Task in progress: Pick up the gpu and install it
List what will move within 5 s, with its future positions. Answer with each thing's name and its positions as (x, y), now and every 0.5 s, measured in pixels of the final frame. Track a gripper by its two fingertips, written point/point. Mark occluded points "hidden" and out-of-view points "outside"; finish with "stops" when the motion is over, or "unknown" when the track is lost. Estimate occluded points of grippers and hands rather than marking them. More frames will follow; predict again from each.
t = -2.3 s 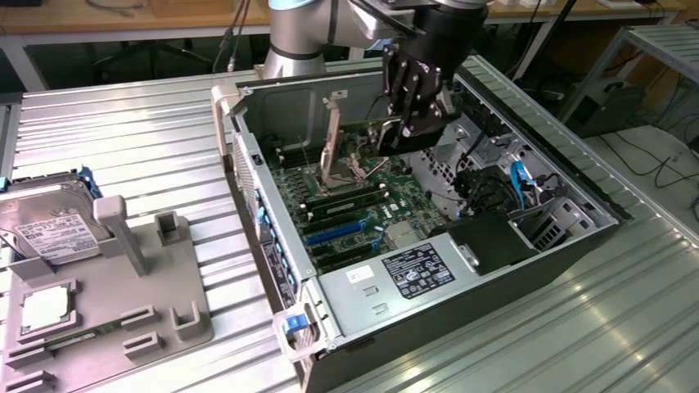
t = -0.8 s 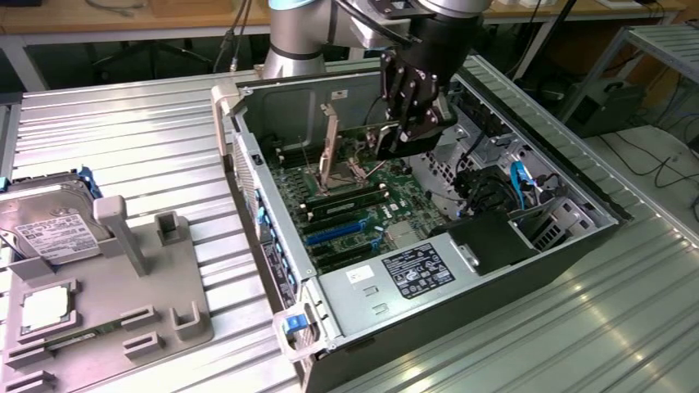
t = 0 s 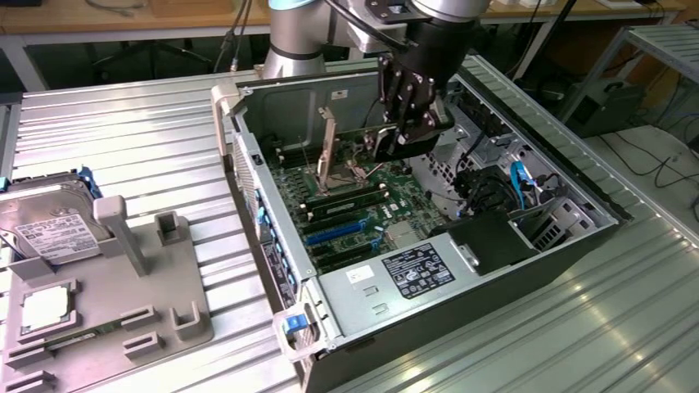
graphics card with metal bracket: (378, 144) (375, 146) (373, 148) (372, 150) (371, 153) (368, 159) (359, 171) (350, 190) (345, 204) (343, 207) (342, 210)
gripper: (390, 141)/(396, 151) (387, 142)/(393, 152) (385, 144)/(391, 154) (384, 146)/(390, 156) (383, 147)/(389, 157) (381, 151)/(388, 161) (373, 165)/(379, 175) (363, 181)/(369, 191) (355, 202)/(360, 212) stops

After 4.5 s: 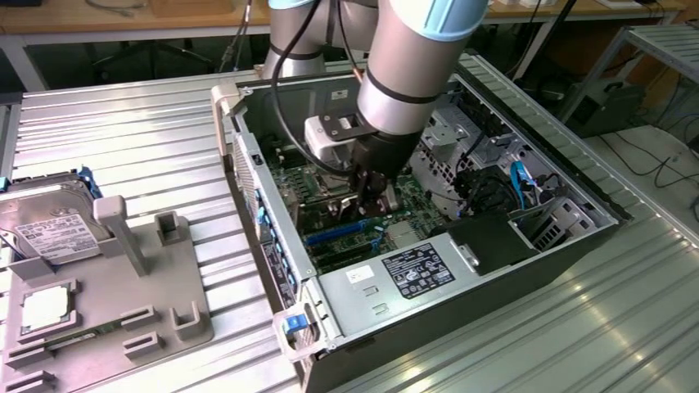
gripper: (354, 204)/(359, 214) (353, 205)/(358, 216) (352, 209)/(357, 219) (350, 210)/(355, 220) (349, 210)/(354, 221) (347, 211)/(352, 222) stops

